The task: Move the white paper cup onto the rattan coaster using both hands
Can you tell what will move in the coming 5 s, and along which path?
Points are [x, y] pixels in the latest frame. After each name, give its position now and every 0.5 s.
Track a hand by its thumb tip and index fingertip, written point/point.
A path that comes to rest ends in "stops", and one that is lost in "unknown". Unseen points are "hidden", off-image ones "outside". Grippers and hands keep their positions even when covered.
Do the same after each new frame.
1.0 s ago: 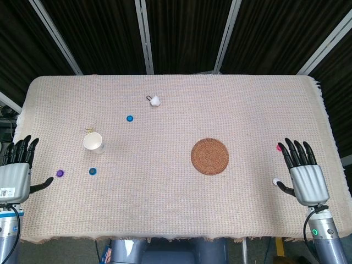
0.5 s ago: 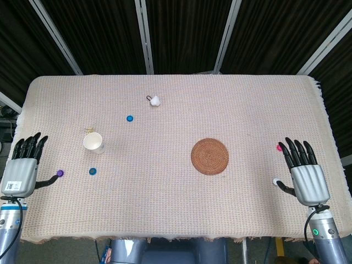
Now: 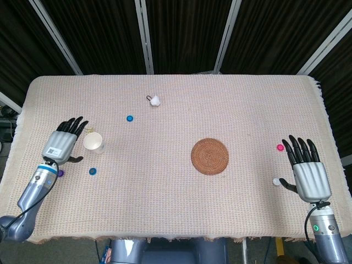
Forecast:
white paper cup: [94, 143] [94, 143] [97, 143] [135, 152] [156, 158] [157, 159] [156, 159] [156, 159] [156, 159] [155, 159] [165, 153]
left hand: [83, 157]/[88, 122] [93, 155]/[100, 130] [98, 151]/[101, 134] [134, 160]/[140, 143] [149, 168]/[164, 138] [105, 159]/[108, 122] [63, 165]/[55, 125] [47, 172]/[37, 131] [45, 170]/[35, 129] stops
right hand: [280, 179]/[283, 140] [281, 178]/[283, 139] [282, 177]/[285, 138] [284, 177]/[289, 137] [288, 176]/[294, 137] [284, 179]/[288, 139] [261, 180]/[256, 142] [210, 175]/[194, 140] [173, 172]/[154, 141] [161, 170]/[147, 146] [168, 159]/[162, 142]

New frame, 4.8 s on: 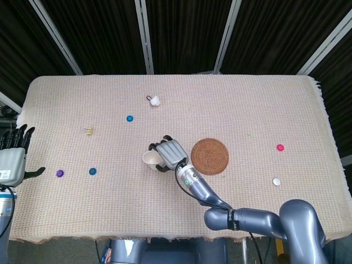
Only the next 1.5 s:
white paper cup: [153, 160] [183, 142] [212, 151] [212, 150]
left hand: [45, 168]/[34, 128] [47, 170]/[39, 130] stops
right hand: [156, 166]/[150, 149] [185, 149]/[180, 131] [213, 157]/[210, 140] [215, 166]/[208, 130]

